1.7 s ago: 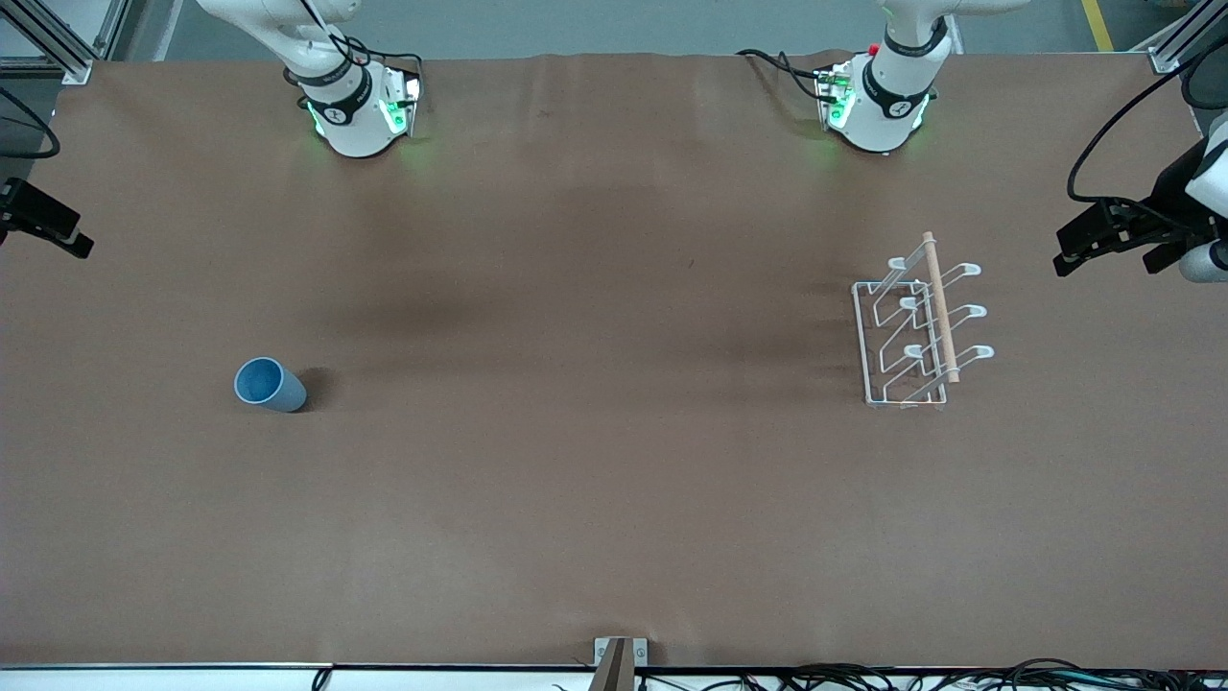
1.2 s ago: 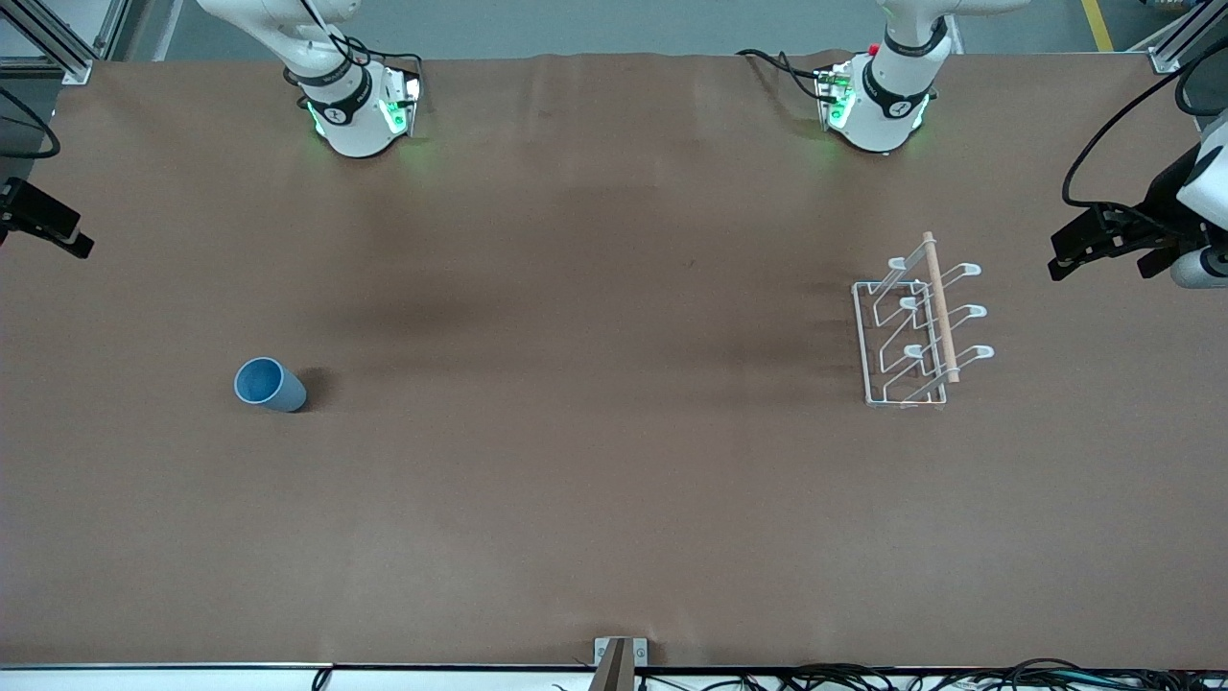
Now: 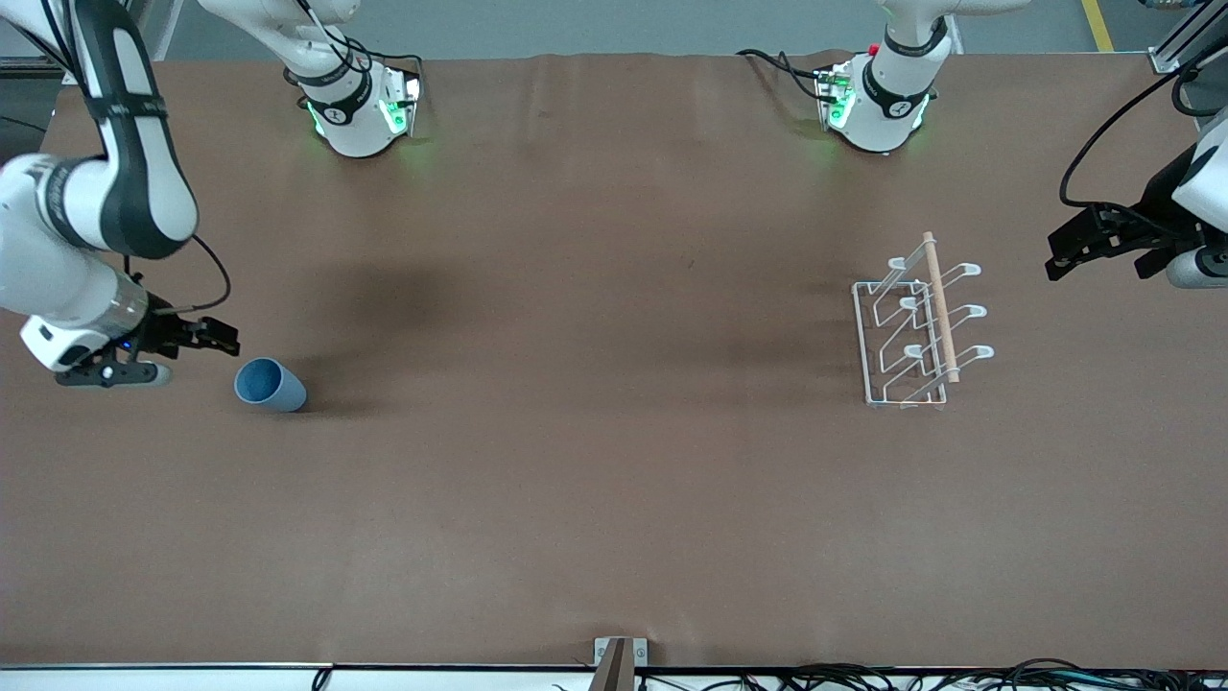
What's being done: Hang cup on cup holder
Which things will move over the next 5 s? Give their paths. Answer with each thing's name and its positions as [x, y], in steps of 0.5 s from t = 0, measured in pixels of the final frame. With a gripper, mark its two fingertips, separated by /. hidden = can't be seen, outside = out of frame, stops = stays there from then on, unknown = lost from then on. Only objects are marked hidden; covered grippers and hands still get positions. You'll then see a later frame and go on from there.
blue cup: [271, 386] [271, 386] [272, 386] [264, 385] [275, 369] [387, 323] [521, 268] [633, 243] [676, 236] [682, 231] [686, 227]
robot's left gripper: [1053, 274]/[1135, 272] [1053, 274]/[1135, 272] [1053, 274]/[1136, 272] [1054, 274]/[1137, 272] [1055, 274]/[1137, 272] [1058, 282]/[1142, 281] [993, 264]/[1078, 296] [828, 201]/[887, 254] [733, 155]/[770, 221] [698, 173]/[728, 239] [669, 189]/[698, 255]
robot's right gripper: [176, 352]/[233, 350] [210, 382]/[263, 378] [233, 387]/[262, 385] [244, 387]/[247, 386] [210, 382]/[213, 381] [372, 326]/[375, 325] [505, 269]/[507, 268] [632, 245]/[634, 245] [657, 235]/[659, 235] [658, 240]/[660, 240] [672, 222]/[673, 222]

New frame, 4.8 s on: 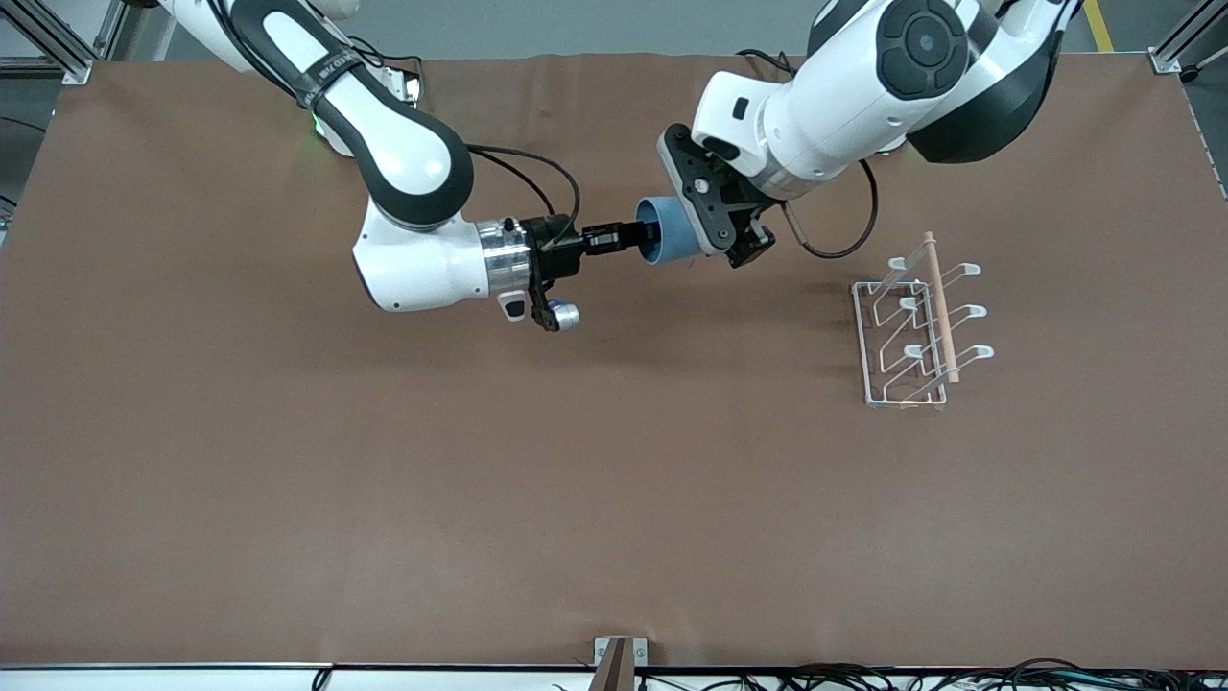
blue cup: [685, 228] [688, 225] [691, 221] [696, 220] [726, 231] [802, 259] [895, 297] [931, 327] [930, 336] [925, 344] [902, 355]
robot's left gripper: [678, 184]/[708, 250] [661, 184]/[683, 251] [677, 177]/[692, 244] [684, 188]/[695, 240] [712, 199]/[725, 251] [805, 230]/[818, 278] [893, 283]/[907, 329] [939, 314]/[946, 360] [947, 319]/[947, 364] [941, 329]/[940, 373] [938, 325]/[964, 373]
robot's right gripper: [669, 227]/[670, 226] [673, 220]/[674, 220] [676, 214]/[678, 214] [676, 215]/[678, 214] [639, 233]/[660, 233] [438, 325]/[486, 332] [196, 351]/[260, 363] [34, 276]/[110, 283] [16, 254]/[97, 260] stops

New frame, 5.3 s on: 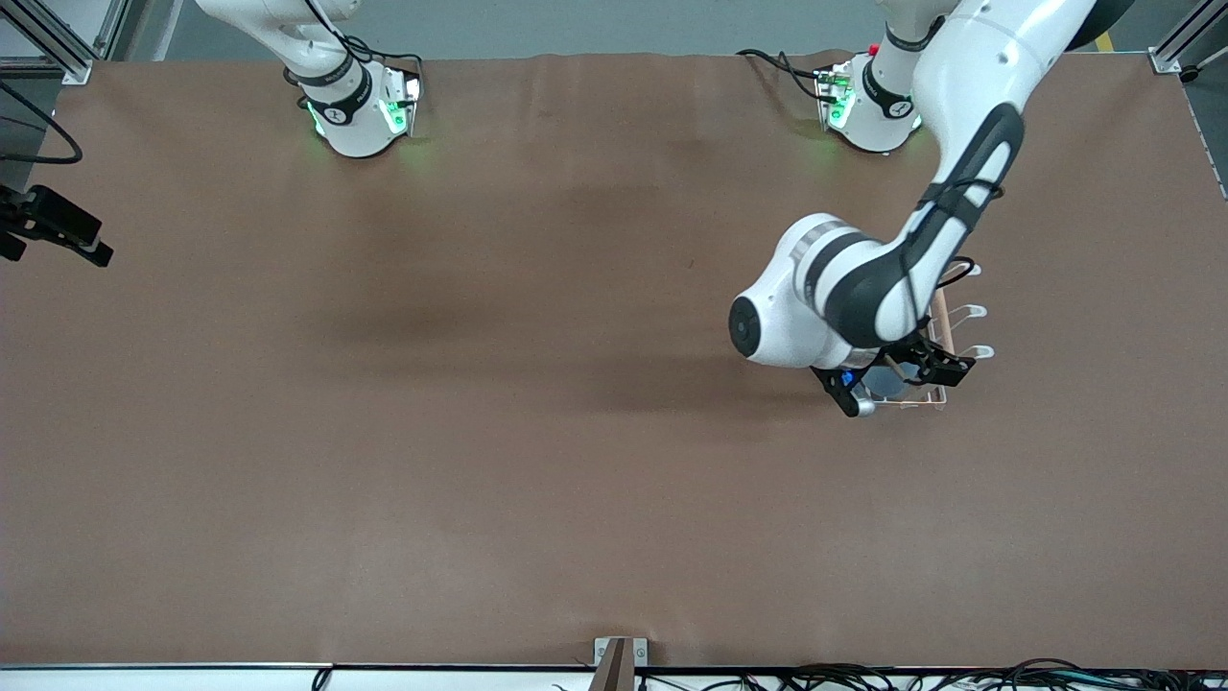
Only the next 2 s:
robot's left gripper: [929, 324]/[971, 362] [950, 323]/[1026, 336] [1002, 290]/[1081, 290] [1031, 244]/[1109, 241] [1067, 224]/[1150, 222]

